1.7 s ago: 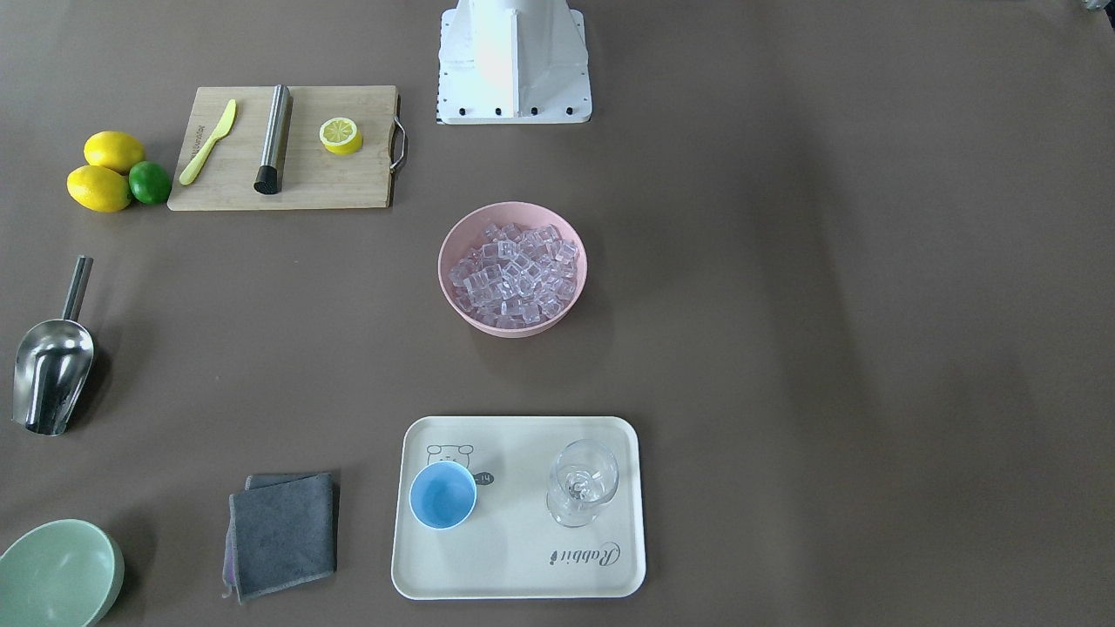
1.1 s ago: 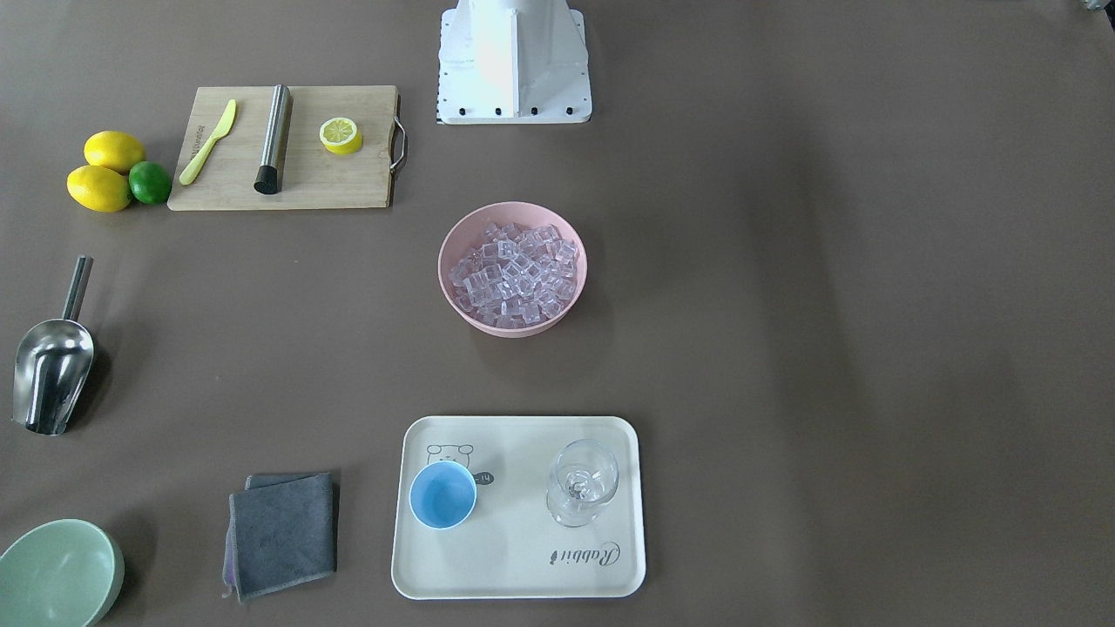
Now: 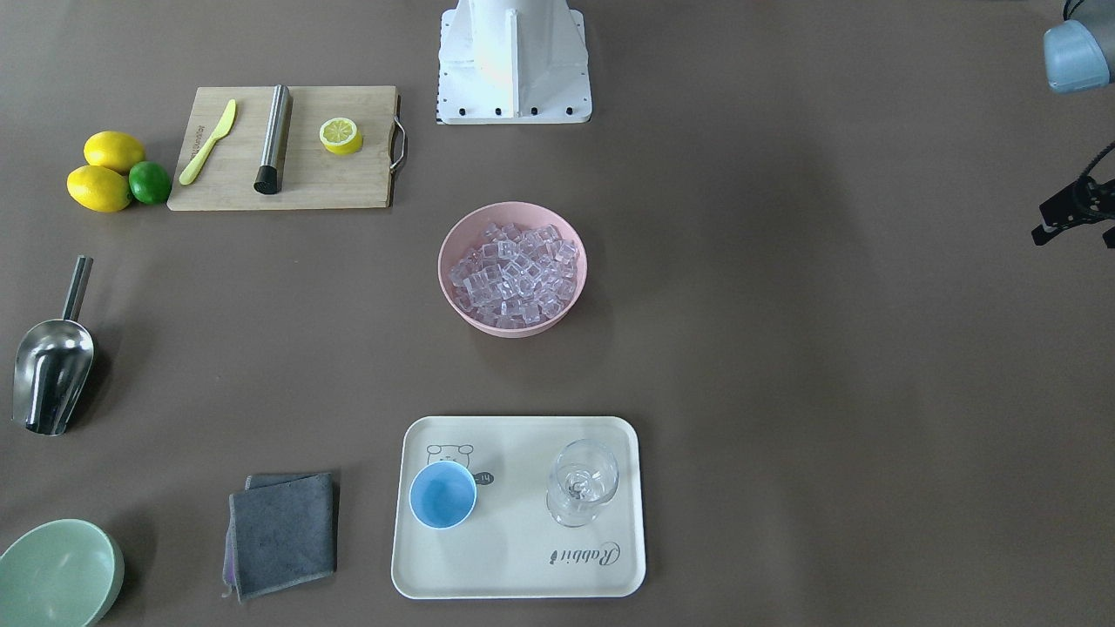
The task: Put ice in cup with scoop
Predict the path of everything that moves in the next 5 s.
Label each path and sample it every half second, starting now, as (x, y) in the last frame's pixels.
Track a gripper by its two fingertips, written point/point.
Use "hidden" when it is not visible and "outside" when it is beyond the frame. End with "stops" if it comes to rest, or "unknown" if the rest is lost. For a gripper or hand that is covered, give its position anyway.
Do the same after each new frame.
metal scoop: (56, 361) (56, 361) (56, 361) (56, 361) (56, 361) (72, 344) (92, 324) (122, 301) (202, 261) (277, 229) (340, 214)
robot's left gripper: outside/(1056, 238) (981, 274)/(915, 253) (787, 270)/(733, 229) (670, 268)/(625, 218) (637, 288)/(601, 234) (648, 304)/(623, 250) (613, 320)/(596, 267) (585, 324)/(575, 272) (573, 318)/(566, 267) stops
robot's right gripper: outside (19, 284)/outside (74, 288)/(7, 293) (103, 293)/(39, 297) (107, 295)/(56, 297) (94, 293)/(79, 293) (109, 253)/(93, 254) (145, 241)/(129, 249) (167, 237)/(155, 249) (180, 200)/(173, 214) (239, 181)/(236, 195)

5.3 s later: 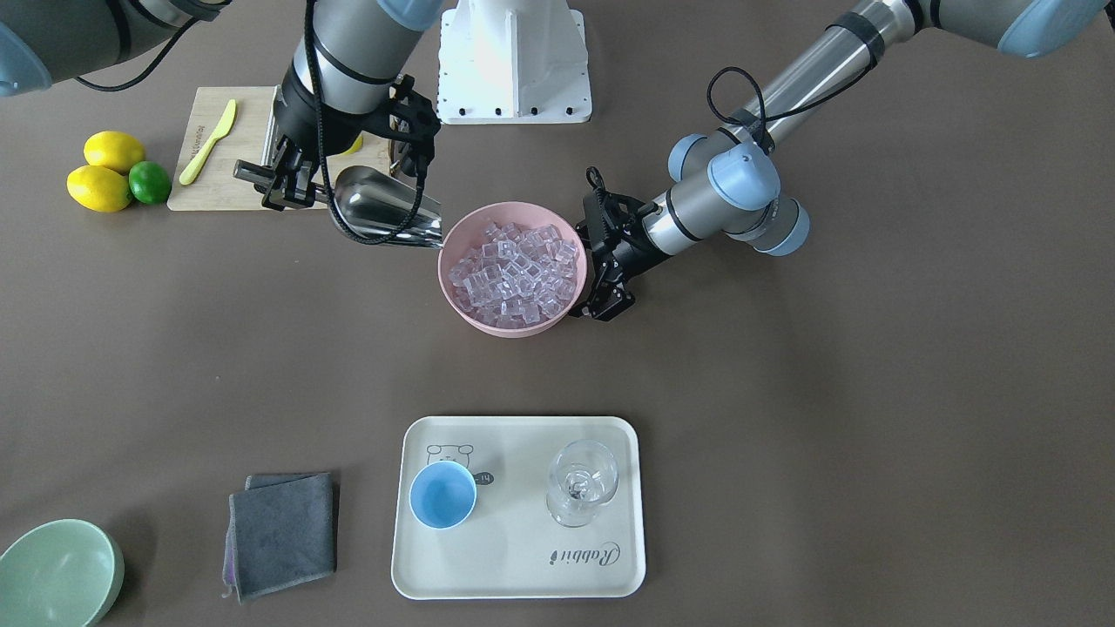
metal scoop: (375, 206) (396, 221) (418, 237) (435, 243) (452, 249) (461, 253) (447, 256) (449, 254) (453, 251) (456, 248) (455, 213)
robot's right gripper: (274, 192)/(272, 207) (310, 212)/(310, 227) (334, 222)/(335, 237) (357, 236)/(357, 251) (385, 241)/(385, 254) (372, 243)/(371, 256) (367, 254)/(365, 265) (367, 249)/(364, 260) (370, 257)/(366, 267) (375, 248)/(370, 258) (381, 218)/(375, 227)

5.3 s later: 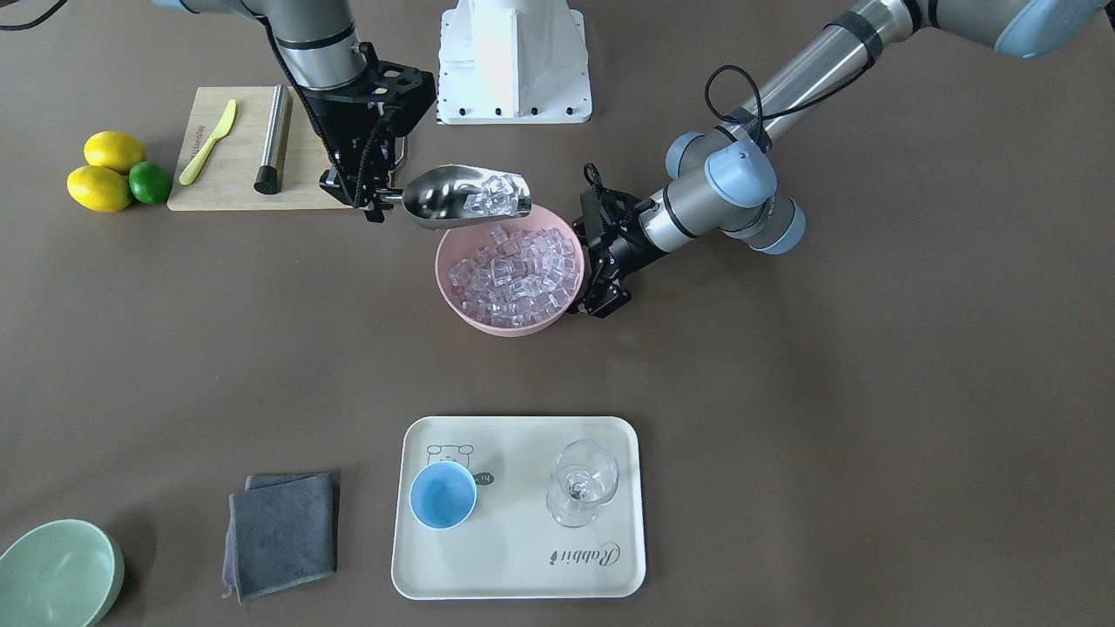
metal scoop: (455, 195) (427, 239) (399, 283) (384, 398) (388, 415) (397, 410) (387, 411) (370, 414) (221, 362) (89, 325) (47, 339)
robot's left gripper: (569, 314)/(560, 263) (593, 316)/(581, 264) (643, 293)/(623, 240) (713, 284)/(679, 231) (814, 304)/(761, 259) (900, 327)/(838, 290) (1088, 286)/(1015, 268) outside outside stops
robot's right gripper: (389, 214)/(381, 224) (365, 242)/(356, 253) (335, 286)/(322, 297) (341, 317)/(325, 326) (353, 327)/(337, 336) (348, 307)/(332, 316) (333, 307)/(316, 316) (328, 308)/(310, 318) (222, 290)/(202, 297) (106, 226)/(86, 229) (78, 260)/(60, 261)

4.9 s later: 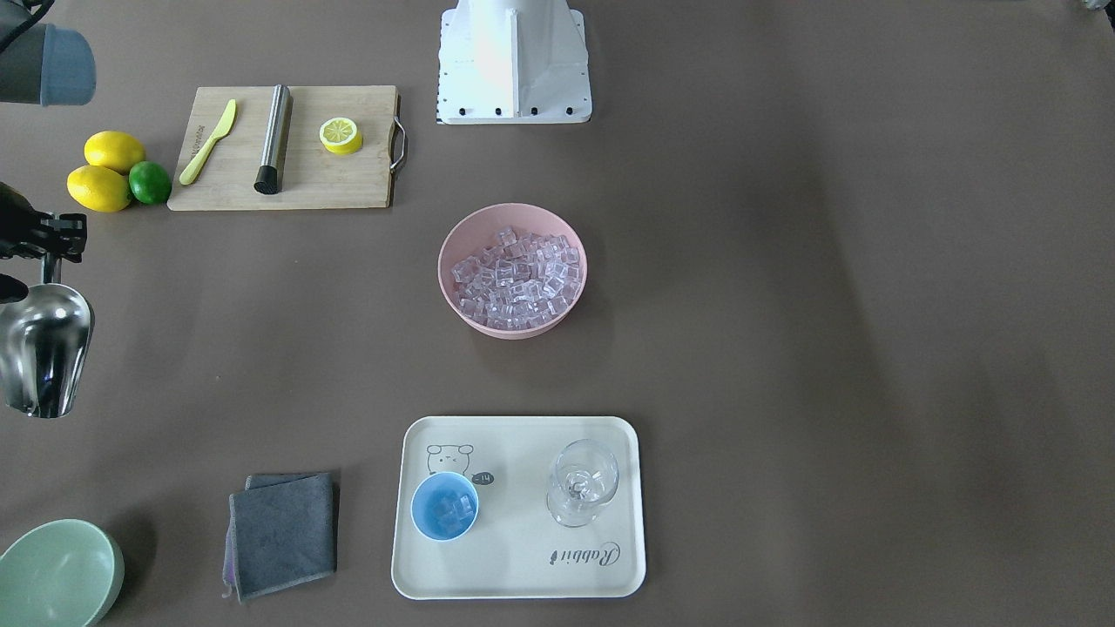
metal scoop: (45, 336) (52, 349) (58, 361) (68, 363) (78, 364) stops
robot's right gripper: (80, 252)/(62, 254) (89, 268)/(73, 269) (105, 291)/(90, 291) (110, 292)/(95, 292) (126, 289)/(94, 290) (113, 295)/(47, 296) outside outside outside outside outside

